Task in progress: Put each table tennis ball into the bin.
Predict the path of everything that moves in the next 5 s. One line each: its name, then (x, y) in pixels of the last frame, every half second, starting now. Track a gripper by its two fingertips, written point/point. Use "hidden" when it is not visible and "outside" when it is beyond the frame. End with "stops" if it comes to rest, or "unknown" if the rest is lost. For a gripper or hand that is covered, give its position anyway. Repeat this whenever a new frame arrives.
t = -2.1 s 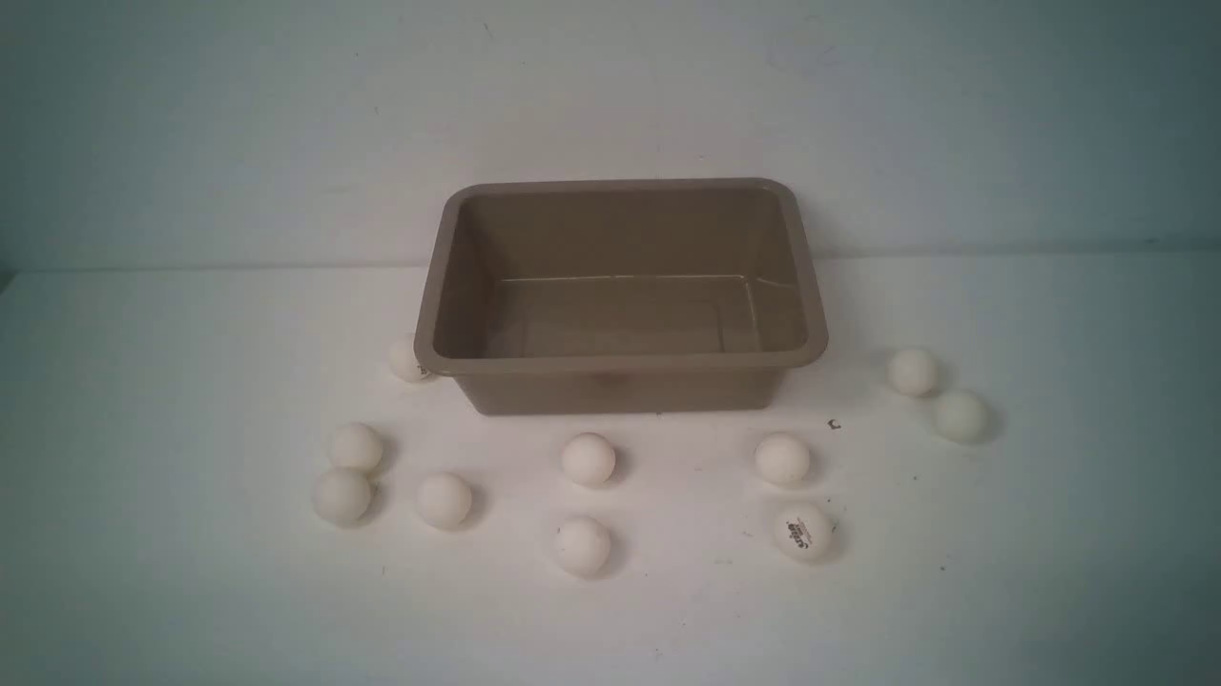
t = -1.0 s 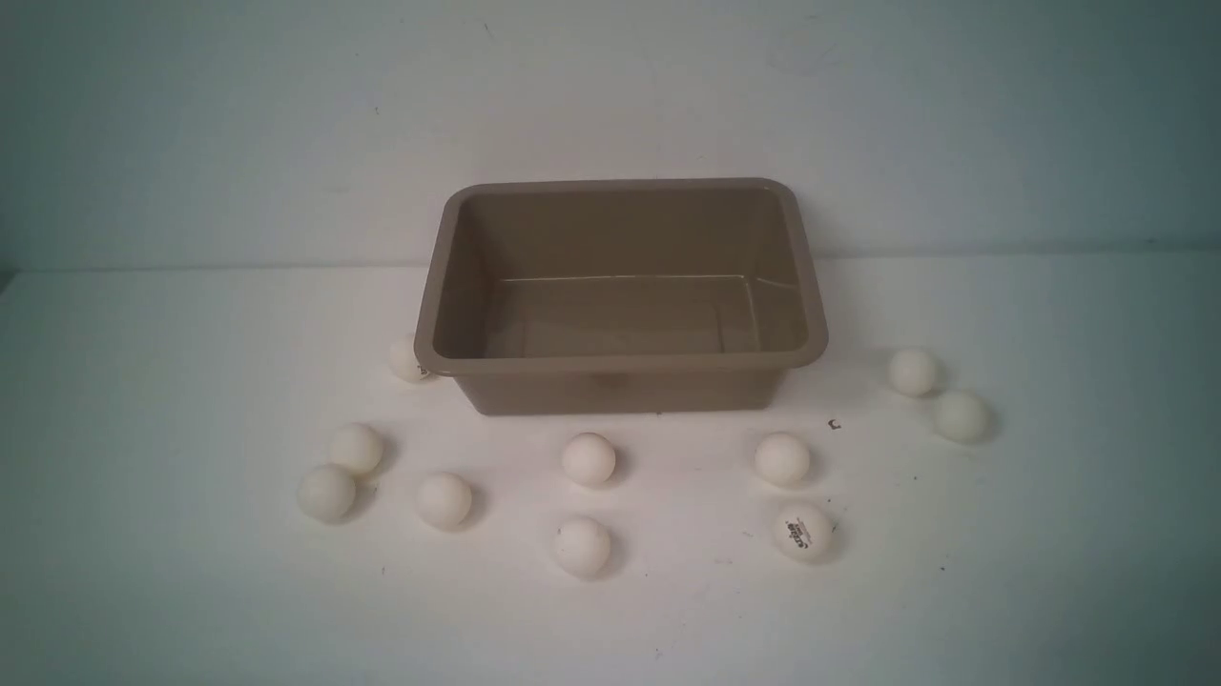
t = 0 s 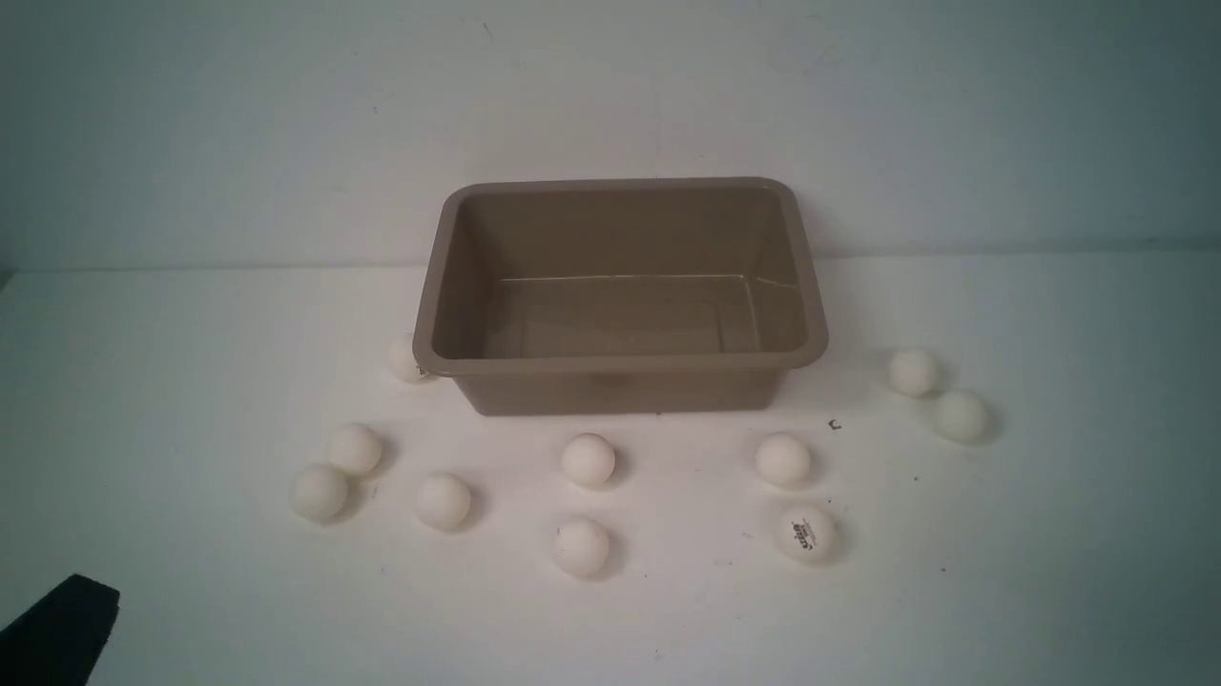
white table tennis ball: (321, 492) (320, 492) (320, 492) (321, 492) (327, 491) (361, 455) (424, 370) (487, 284) (523, 304) (551, 336) (579, 312)
robot's left gripper: (80, 591)/(80, 585) (256, 470)/(266, 474) (223, 467)/(276, 488) (275, 463)/(341, 487) (296, 468)/(359, 493) (302, 487)/(363, 511) (285, 511)/(328, 524) (456, 262)/(497, 282) (507, 297)/(551, 325) (359, 203)/(420, 239) (304, 413)/(358, 430)
robot's right gripper: outside outside (1189, 369)/(1190, 369) (1155, 355)/(1157, 355) stops

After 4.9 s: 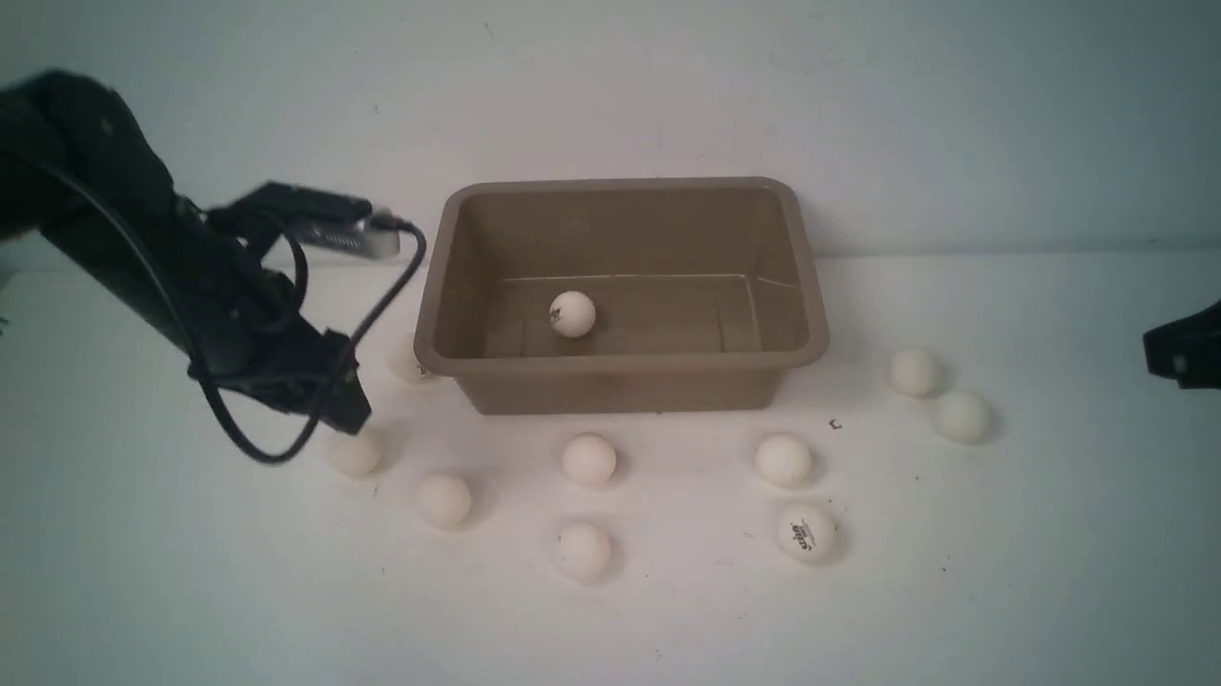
white table tennis ball: (572, 314) (603, 305) (643, 305) (677, 308) (683, 309) (683, 309) (673, 307) (656, 305) (646, 308) stops
white table tennis ball: (355, 450) (355, 450) (355, 450) hidden hidden (557, 341) (574, 341) (603, 341) stops
robot's left gripper: (292, 383)/(346, 401) (310, 421)/(369, 442) (320, 441)/(381, 460) (311, 437)/(350, 449) (499, 241)/(535, 263) (535, 280)/(567, 304) (488, 207)/(534, 257) (236, 146)/(269, 191) (321, 271)/(325, 323) (389, 322)/(387, 372) (393, 319)/(395, 369)
robot's right gripper: (1160, 355)/(1161, 354) (1155, 365)/(1157, 365) (1153, 364)/(1154, 364) (1153, 363)/(1154, 363) (1154, 354)/(1156, 354) (1153, 360)/(1154, 360) (1158, 367)/(1159, 367) (1142, 380)/(1143, 380) stops

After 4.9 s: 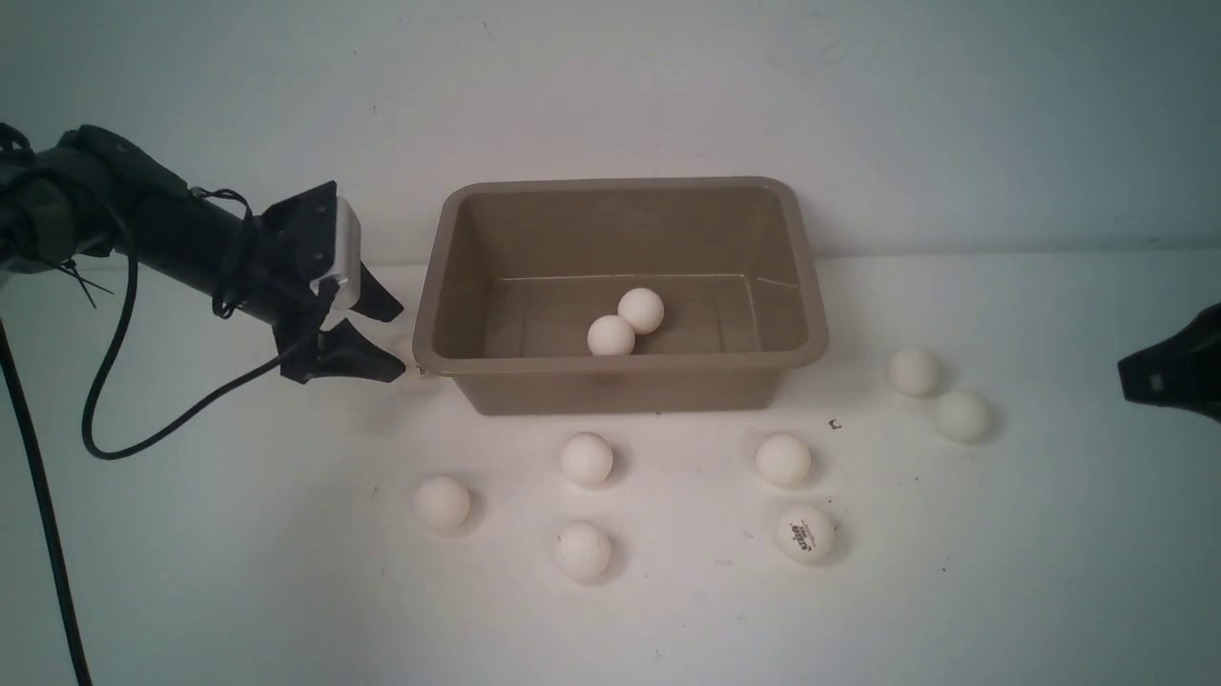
white table tennis ball: (412, 356) (412, 356) (424, 340) (492, 278) (536, 249) (545, 271) (554, 293) (568, 313) (576, 323) (573, 329) (568, 334)
white table tennis ball: (962, 415) (962, 415) (962, 415) (962, 415) (962, 415) (962, 415) (962, 415) (957, 416) (969, 398) (869, 241) (768, 256)
robot's left gripper: (391, 324)/(391, 374) (416, 328)/(419, 377) (402, 346)/(408, 376) (473, 168)/(485, 207) (544, 280)/(559, 315) (527, 257)/(559, 305) (503, 49)/(550, 111) outside outside outside (162, 296)/(162, 296)
robot's right gripper: (1133, 383)/(1136, 382) (1133, 384)/(1135, 383) (1132, 384)/(1135, 384) (1097, 381)/(1100, 380) (1037, 255)/(1060, 250) (959, 291)/(1016, 276) (951, 378)/(1011, 359) (933, 420)/(991, 405) (937, 437)/(977, 424) (869, 254)/(911, 238) (725, 262)/(763, 242)

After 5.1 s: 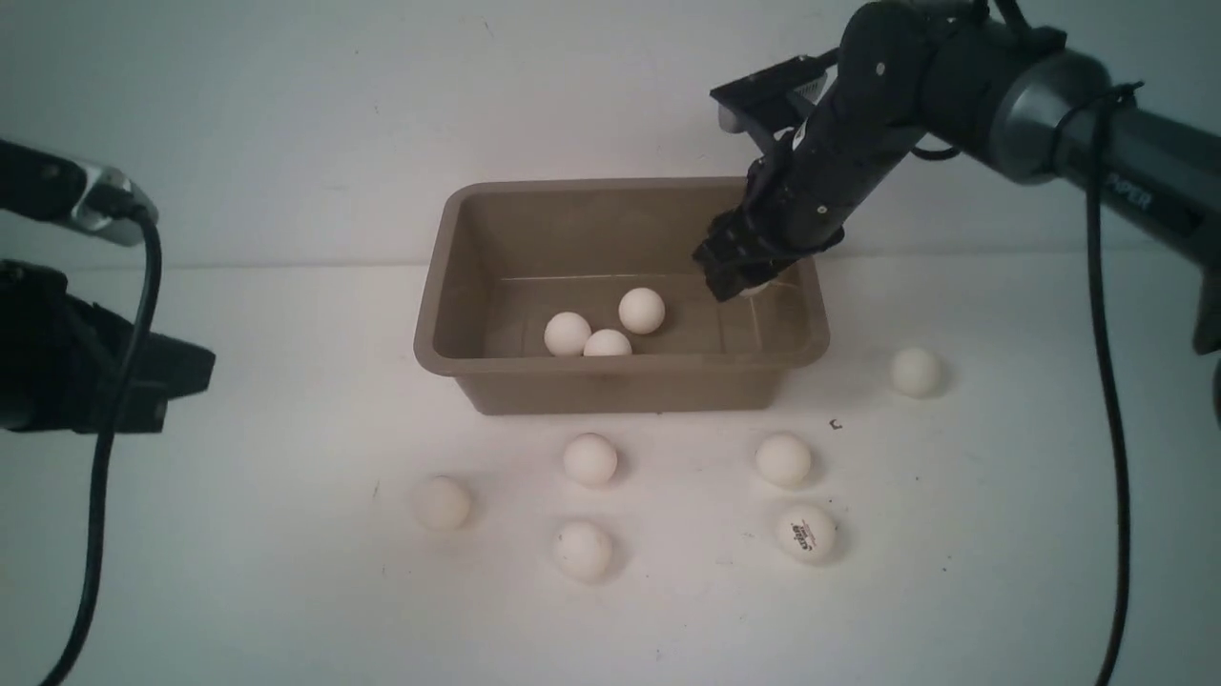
white table tennis ball: (641, 311) (641, 311) (641, 311) (641, 311) (641, 311) (641, 311) (641, 311) (641, 311) (641, 311) (628, 303) (618, 301)
white table tennis ball: (914, 372) (914, 372) (914, 372) (914, 372) (899, 354) (827, 269) (756, 183) (719, 256) (683, 330) (674, 311) (664, 307)
robot's left gripper: (187, 338)/(187, 338) (297, 547)/(297, 547) (303, 545)/(303, 545) (304, 545)/(304, 545) (307, 550)/(307, 550) (305, 547)/(310, 551) (302, 494)/(353, 522) (394, 486)/(439, 515) (409, 472)/(454, 505) (411, 489)/(456, 522) (427, 485)/(462, 503)
robot's right gripper: (722, 280)/(759, 260) (741, 245)/(797, 213) (903, 282)/(965, 256) (893, 334)/(953, 310) (879, 385)/(934, 362) (912, 358)/(952, 342) (698, 235)/(737, 216) (676, 277)/(719, 253) (667, 283)/(724, 253) stops

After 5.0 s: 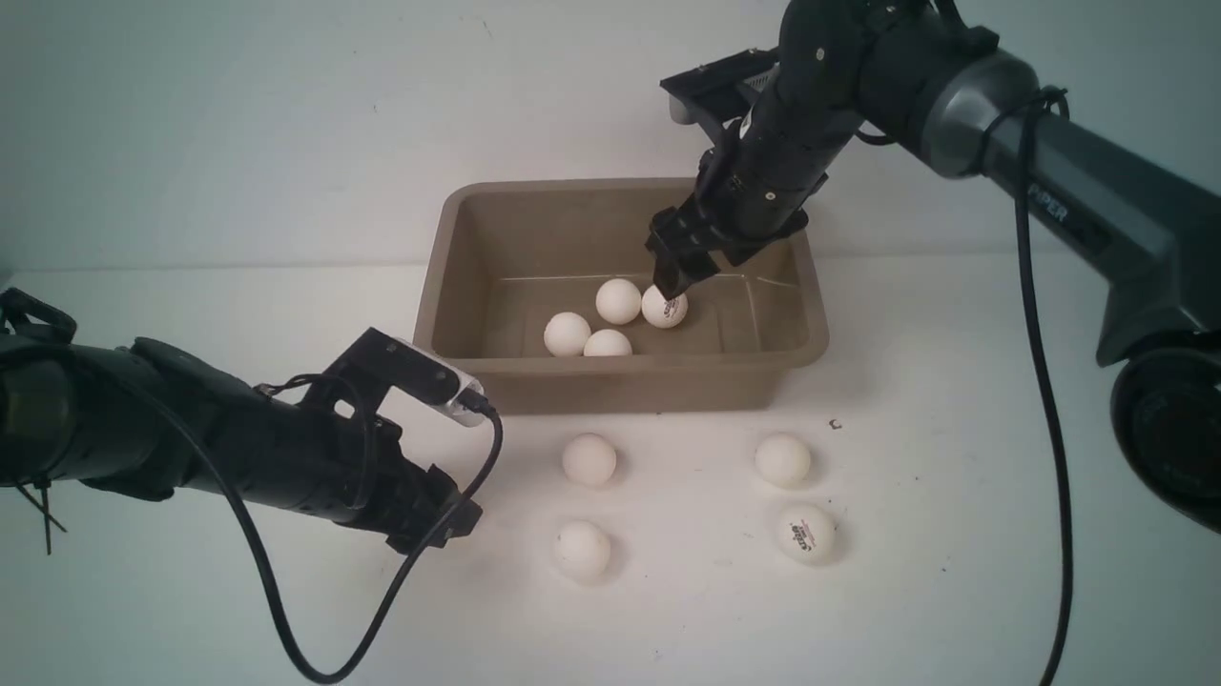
white table tennis ball: (607, 353) (607, 353) (607, 353) (607, 353) (610, 354) (641, 352) (665, 343) (663, 335) (652, 334) (640, 335) (635, 332)
white table tennis ball: (567, 335) (567, 335) (567, 335) (567, 335) (569, 333) (577, 324) (582, 322) (588, 333) (598, 349) (601, 355) (591, 349)
white table tennis ball: (441, 509) hidden hidden hidden (511, 343) (504, 345) (506, 339) stops
white table tennis ball with logo: (805, 532) (805, 532) (805, 532) (805, 532) (805, 532) (805, 532) (805, 532) hidden hidden (751, 513) (731, 486)
robot's left gripper: (427, 485)/(462, 503) (417, 371)/(459, 388) (426, 306)/(467, 324) (494, 274)/(525, 300) (502, 262)/(531, 300) (466, 222)/(503, 267) (397, 207)/(430, 247) (311, 430)/(342, 476) (292, 506)/(322, 557) (301, 505)/(332, 555) (302, 499)/(333, 549)
robot's right gripper: (667, 286)/(724, 257) (695, 202)/(756, 170) (738, 201)/(796, 171) (781, 378)/(837, 349) (805, 323)/(864, 291) (907, 498)/(964, 463) (862, 512)/(915, 480) (787, 547)/(834, 513) (776, 537)/(822, 502) (761, 545)/(807, 511) (763, 483)/(809, 448)

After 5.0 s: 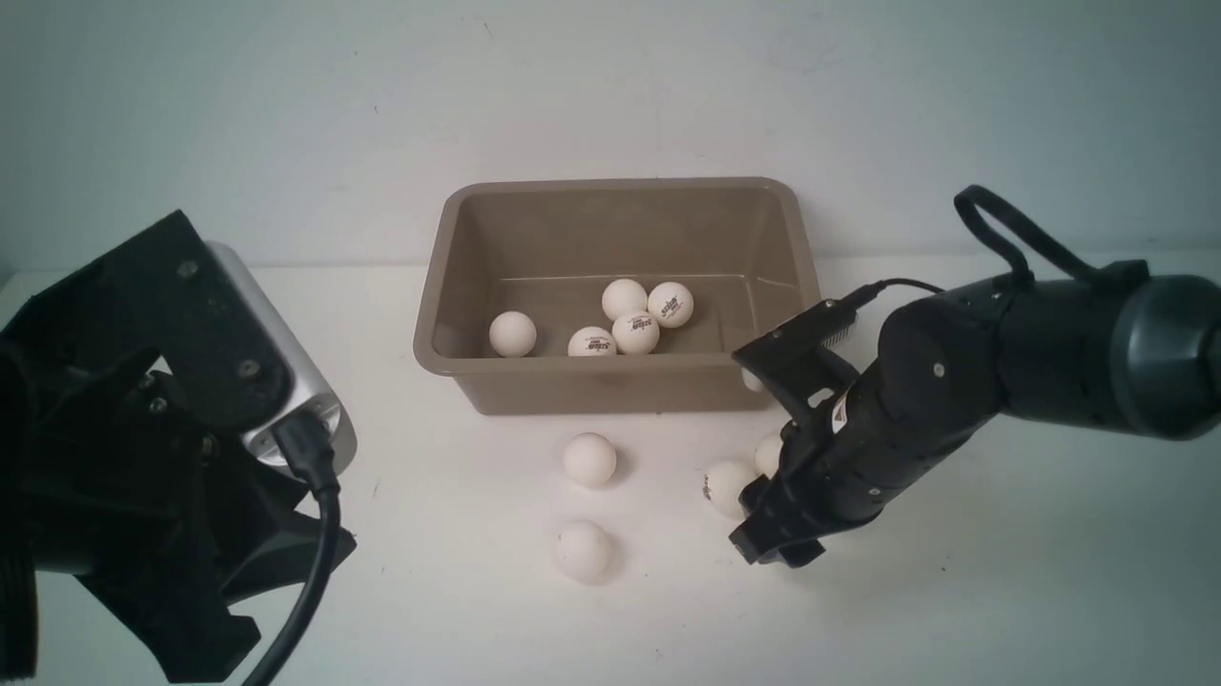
white table tennis ball with logo: (731, 486) (715, 471) (712, 461) (712, 461) (712, 461) (702, 454) (674, 430) (665, 431) (660, 442) (655, 460) (651, 476)
white table tennis ball: (782, 457) hidden hidden hidden hidden hidden (756, 475) hidden hidden hidden (735, 316)
robot's left gripper: (302, 499)/(333, 549) (302, 499)/(333, 548) (303, 499)/(334, 549) (304, 499)/(335, 549) (310, 500)/(341, 549) (310, 501)/(341, 550) (309, 507)/(339, 556) (295, 495)/(326, 545) (415, 553)/(454, 601) (545, 485)/(586, 545) (565, 498)/(606, 560)
robot's right gripper: (763, 483)/(809, 448) (768, 492)/(818, 455) (761, 483)/(811, 446) (762, 471)/(812, 432) (759, 463)/(808, 424) (749, 479)/(796, 441) (752, 470)/(789, 441) (690, 273)/(734, 238) (649, 225)/(699, 192) (670, 137)/(744, 95) (709, 52)/(795, 5)

